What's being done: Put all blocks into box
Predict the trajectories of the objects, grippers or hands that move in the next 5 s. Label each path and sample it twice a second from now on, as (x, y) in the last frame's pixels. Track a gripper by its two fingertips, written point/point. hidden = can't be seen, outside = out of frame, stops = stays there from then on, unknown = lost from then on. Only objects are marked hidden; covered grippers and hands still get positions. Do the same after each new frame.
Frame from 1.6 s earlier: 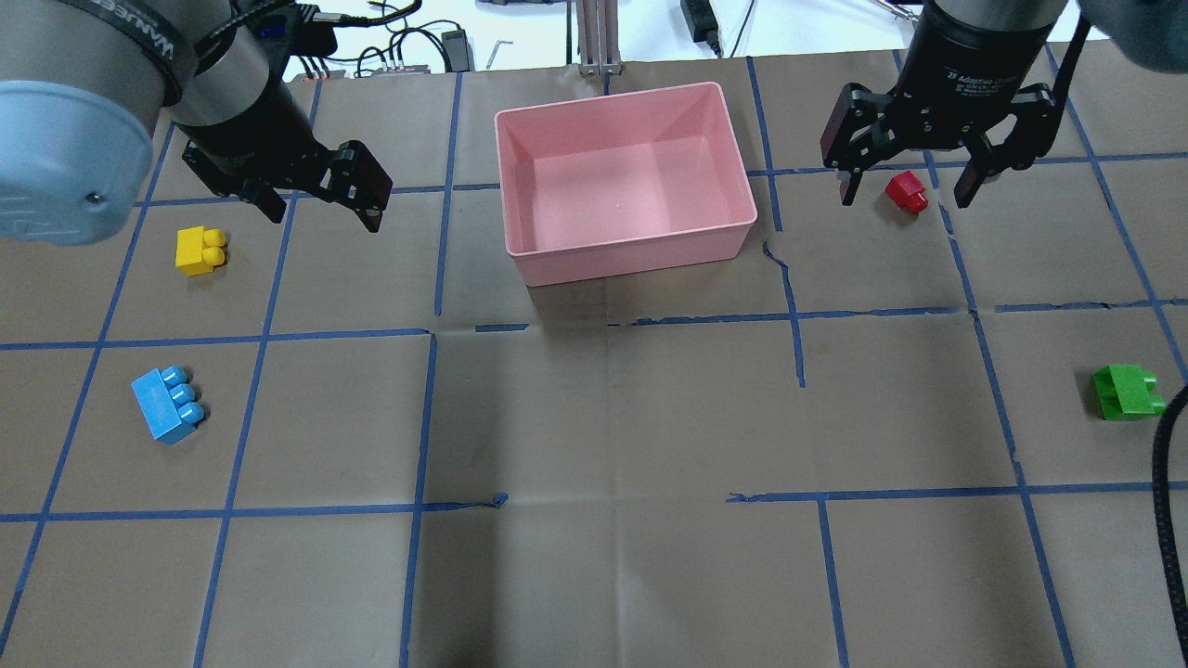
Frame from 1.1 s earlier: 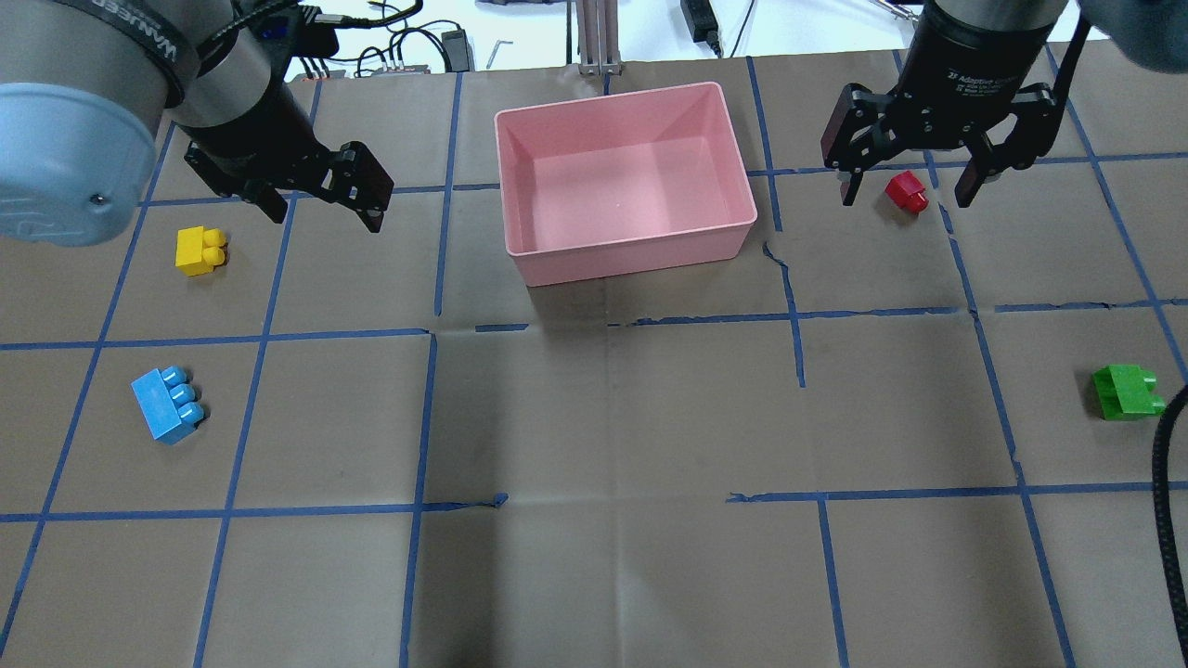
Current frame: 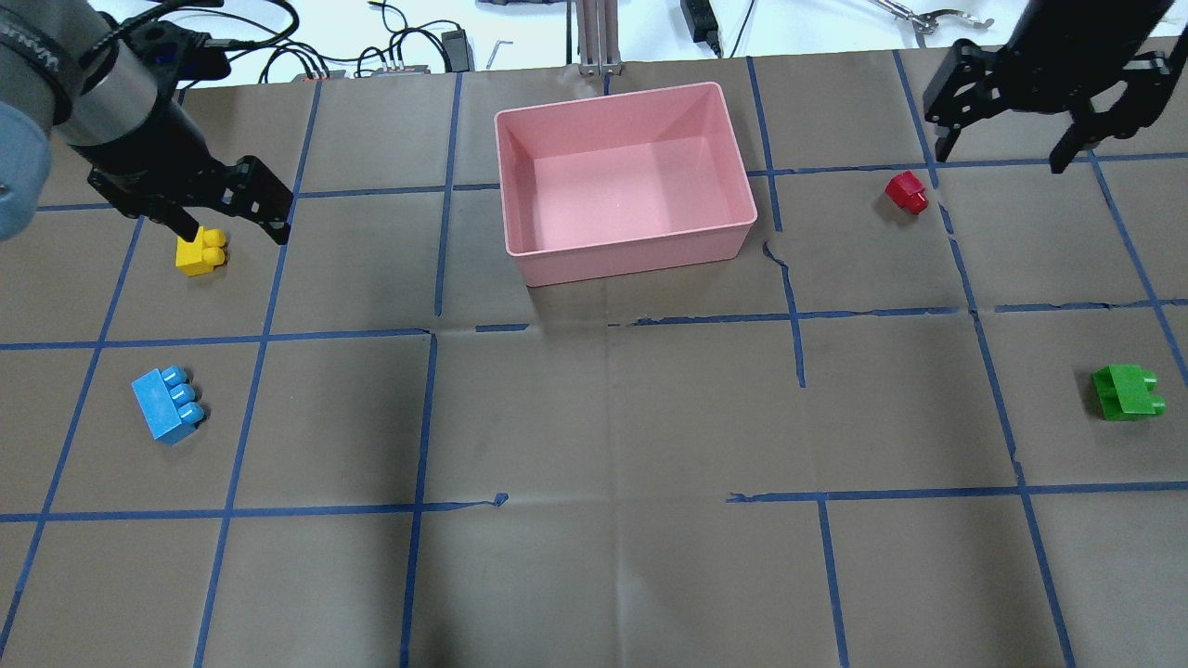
blue block: (169, 405) (169, 405) (169, 405) (169, 405) (169, 405) (169, 405) (169, 405) (169, 405) (224, 349) (280, 292) (391, 215)
green block: (1127, 392) (1127, 392) (1127, 392) (1127, 392) (1127, 392) (1127, 392) (1127, 392) (1127, 392) (1129, 392) (1131, 392) (1151, 374)
robot's left gripper: (194, 239)/(279, 240) (87, 302)/(164, 290) (83, 353)/(150, 321) (122, 388)/(182, 353) (127, 410)/(187, 374) (125, 407)/(183, 372) (133, 409)/(189, 373) (143, 415)/(192, 383) (149, 397)/(187, 371) (222, 327)/(257, 295) (368, 232)/(391, 192)
robot's right gripper: (948, 158)/(1053, 167) (1146, 155)/outside outside outside (1147, 337)/outside (1108, 366)/(1181, 374) (1104, 381)/(1176, 388) (1101, 398)/(1174, 405) (1100, 401)/(1169, 408) (1109, 401)/(1157, 405) (1120, 392)/(1169, 396)

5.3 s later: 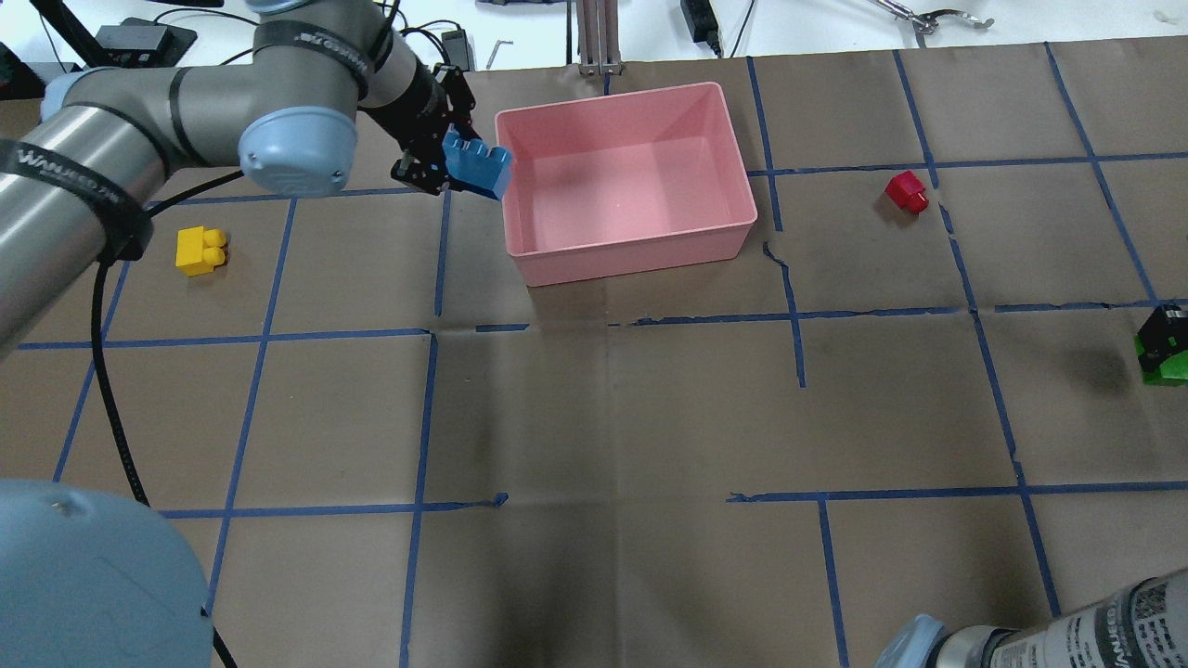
blue block: (475, 165) (552, 188) (584, 206) (585, 219) stops
green block: (1169, 356) (1180, 257) (1129, 188) (1015, 140) (819, 103) (687, 127) (671, 173) (666, 187) stops
robot's left gripper: (454, 185)/(470, 143) (543, 149)/(555, 106) (547, 165)/(567, 104) (404, 186)/(454, 143) (222, 234)/(290, 218) (150, 263)/(217, 257) (139, 257)/(203, 252) (156, 249)/(216, 242) (161, 249)/(219, 242) (169, 258)/(225, 250) (169, 255)/(224, 248)
robot's right gripper: (1148, 364)/outside (1186, 270)/outside (1124, 185)/(1186, 187) (985, 146)/(1045, 147) (784, 114)/(834, 112) (661, 137)/(706, 141) (645, 146)/(703, 151) (663, 121)/(732, 126) (806, 74)/(881, 74) (950, 72)/(1020, 60) (954, 122)/(1013, 105)

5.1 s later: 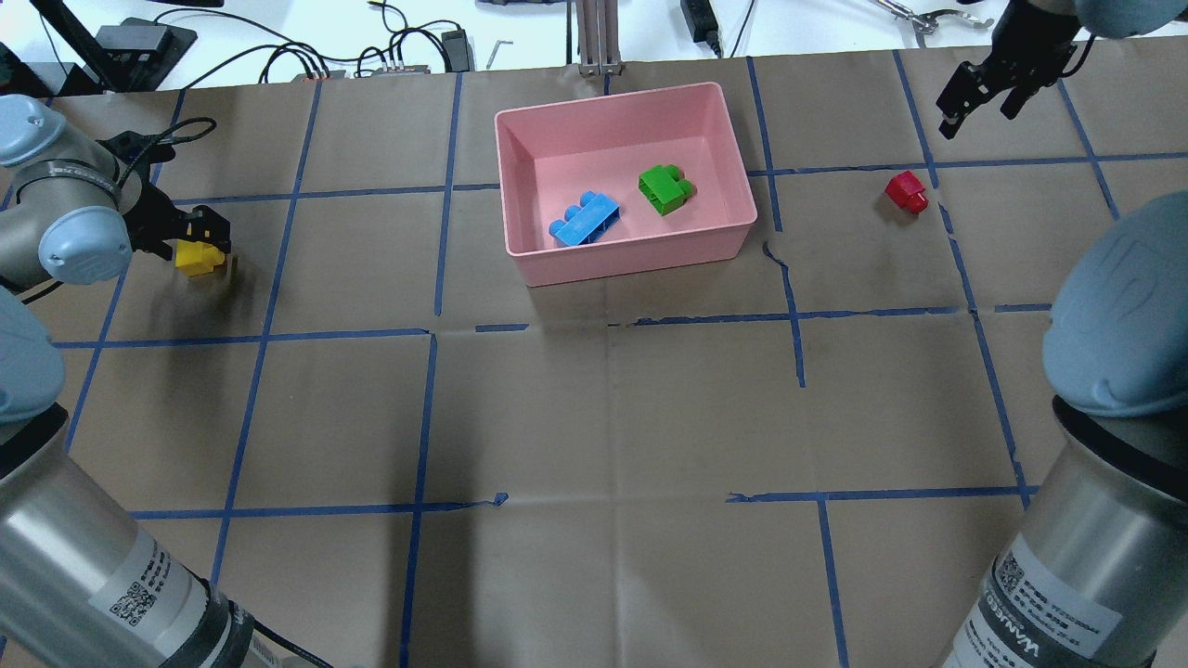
yellow block: (201, 250) (201, 250) (197, 252) (211, 229) (338, 189) (486, 151) (577, 121) (621, 144) (632, 164) stops
red block: (906, 193) (906, 193) (906, 193) (906, 193) (907, 192) (912, 177) (942, 121) (958, 86) (898, 83) (791, 100) (670, 146)
robot's left gripper: (170, 255)/(224, 248) (173, 255)/(224, 249) (181, 256)/(220, 251) (195, 238)/(232, 224) (316, 194)/(350, 167) (476, 173)/(497, 135) (571, 141)/(582, 98) (589, 155)/(606, 102) (496, 171)/(535, 119) (343, 183)/(408, 160) (288, 202)/(363, 197)
robot's right gripper: (946, 134)/(1004, 116) (910, 190)/(960, 171) (897, 209)/(943, 191) (899, 204)/(939, 187) (903, 204)/(926, 194) (906, 192)/(924, 184) (935, 131)/(956, 124) (954, 90)/(980, 87) (906, 87)/(933, 86) (765, 109)/(791, 109) (657, 155)/(683, 157)

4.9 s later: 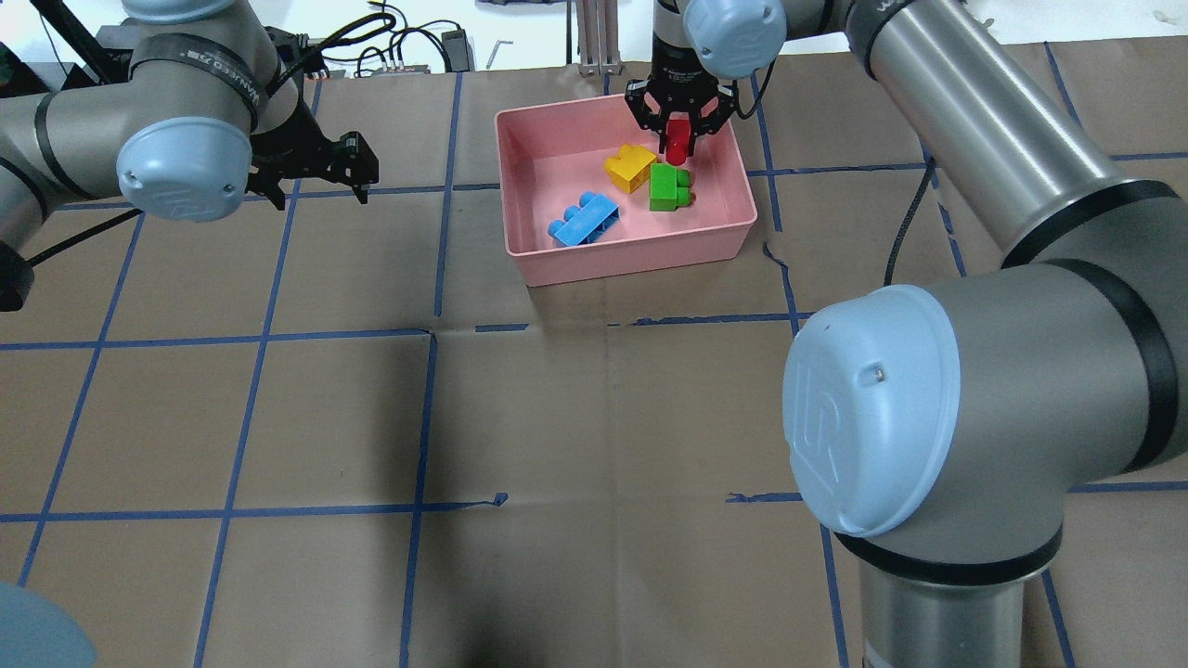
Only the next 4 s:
red block: (678, 137) (637, 188) stops
robot's left gripper: (289, 204)/(363, 197) (288, 202)/(367, 197) (268, 222)/(352, 217) (248, 209)/(334, 207) (234, 191)/(320, 195) stops
robot's right gripper: (665, 149)/(690, 152) (639, 152)/(696, 157) (674, 129)/(742, 135) (820, 91)/(901, 90) (854, 146)/(948, 147) (813, 196)/(912, 201) (823, 206)/(924, 209) stops

